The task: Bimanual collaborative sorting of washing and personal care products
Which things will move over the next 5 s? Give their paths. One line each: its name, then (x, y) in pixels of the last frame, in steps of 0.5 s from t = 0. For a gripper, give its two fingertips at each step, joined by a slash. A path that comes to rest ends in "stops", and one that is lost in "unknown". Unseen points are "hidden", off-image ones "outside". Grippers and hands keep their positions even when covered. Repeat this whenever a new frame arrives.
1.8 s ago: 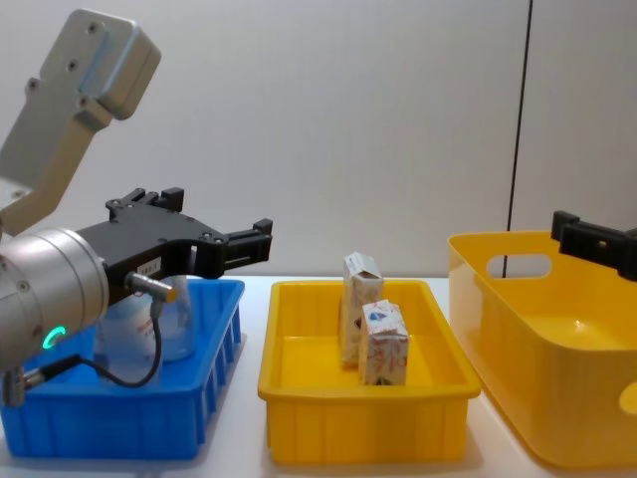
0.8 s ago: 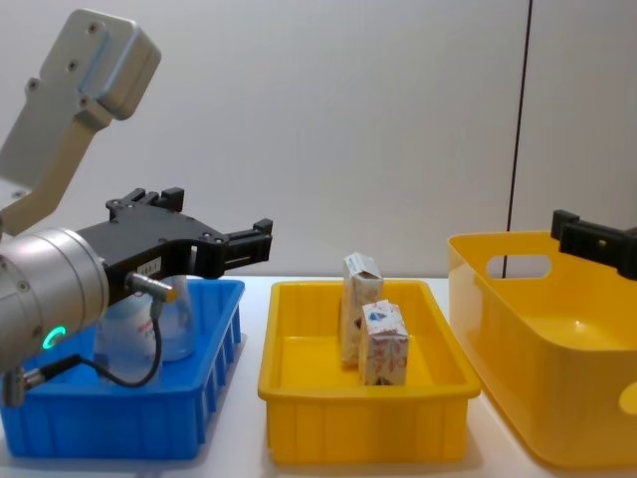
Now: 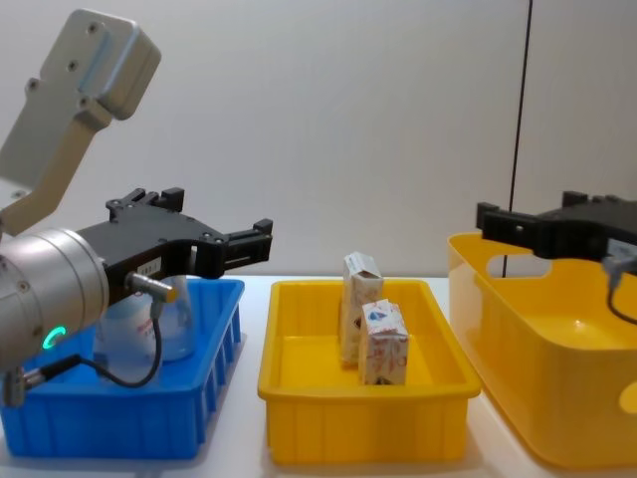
white carton with red pattern: (384, 360) (384, 360) (384, 360) (384, 360) (383, 360) (378, 359) (377, 352) (389, 318) (426, 247) (504, 178) (603, 141)
right gripper: (483, 217)/(571, 204) (437, 226)/(523, 218) (398, 244)/(480, 242) (358, 266)/(438, 263) (334, 294)/(412, 287) (334, 322)/(397, 313) (351, 330)/(392, 322) (365, 293)/(405, 287) (402, 217)/(441, 212) (479, 151)/(518, 145) (575, 114)/(616, 108)

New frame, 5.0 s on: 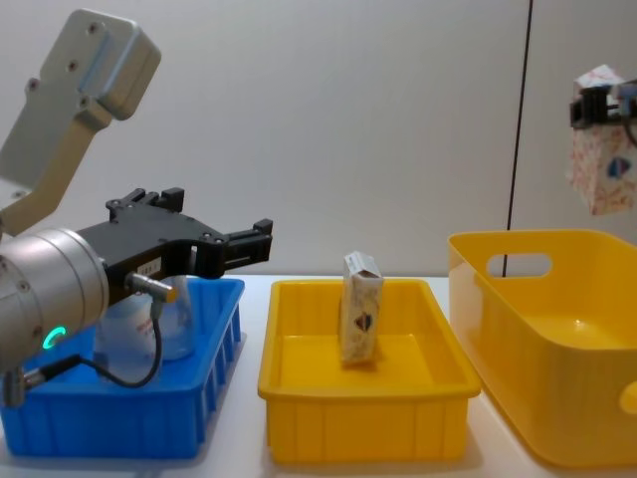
white carton with red pattern: (603, 141) (619, 376) stops
left gripper: (175, 199)/(265, 240) (175, 199)/(265, 240) (175, 199)/(265, 240) (175, 199)/(265, 240) (166, 196)/(255, 233) (146, 192)/(236, 222) (119, 202)/(212, 221) (100, 225)/(195, 235) (98, 244)/(184, 249) (104, 262)/(165, 265) (111, 280)/(147, 282)
right gripper: (575, 114)/(616, 108) (578, 113)/(635, 108) (575, 104)/(635, 100) (554, 102)/(633, 89) (526, 125)/(615, 102) (507, 153)/(595, 125) (500, 164)/(587, 134) (498, 166)/(584, 136) (497, 162)/(583, 132) (497, 156)/(583, 126) (496, 150)/(582, 121)

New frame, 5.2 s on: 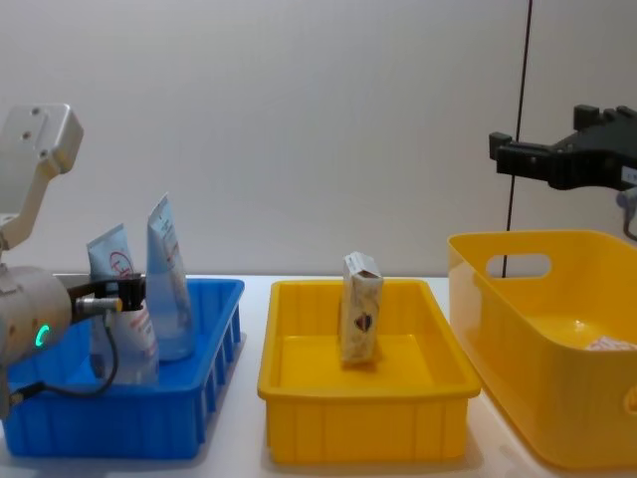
blue and white tube with red logo: (122, 321) (155, 255) (189, 190) (244, 115) (297, 78) (318, 70) (330, 66) (340, 64) (337, 63) (342, 63) (382, 59)
left gripper: (113, 287)/(139, 289) (143, 221)/(167, 223) (173, 156)/(195, 158) (225, 74)/(248, 73) (277, 23)/(300, 20) (297, 10)/(320, 8) (310, 4)/(334, 3) (320, 0)/(345, 0) (319, 0)/(348, 0) (299, 0)/(370, 0) (291, 0)/(379, 0)
right gripper: (496, 147)/(582, 118) (478, 144)/(562, 116) (461, 140)/(542, 114) (432, 151)/(506, 129) (408, 161)/(475, 139) (383, 146)/(445, 121) (358, 125)/(415, 97) (336, 106)/(388, 78) (324, 95)/(370, 77) (329, 91)/(354, 81) (369, 86)/(394, 78)

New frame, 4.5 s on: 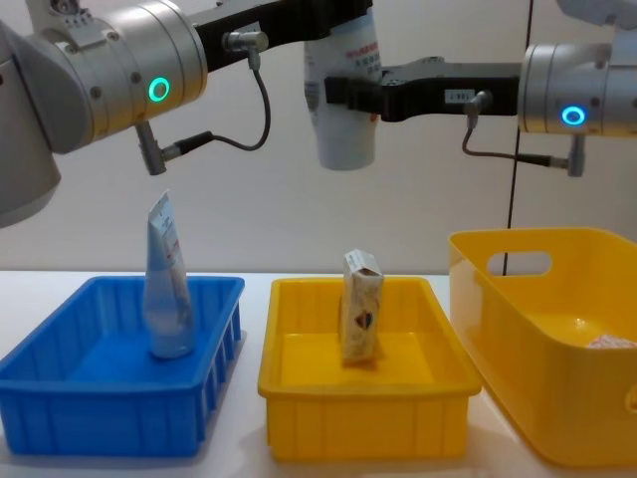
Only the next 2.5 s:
blue and white tube with red logo: (342, 63) (382, 59) (465, 68) (563, 106) (586, 200) (575, 321)
right gripper: (329, 91)/(354, 81) (369, 86)/(394, 78) (451, 99)/(476, 92) (546, 139)/(571, 132) (560, 166)/(602, 155) (560, 173)/(629, 158)

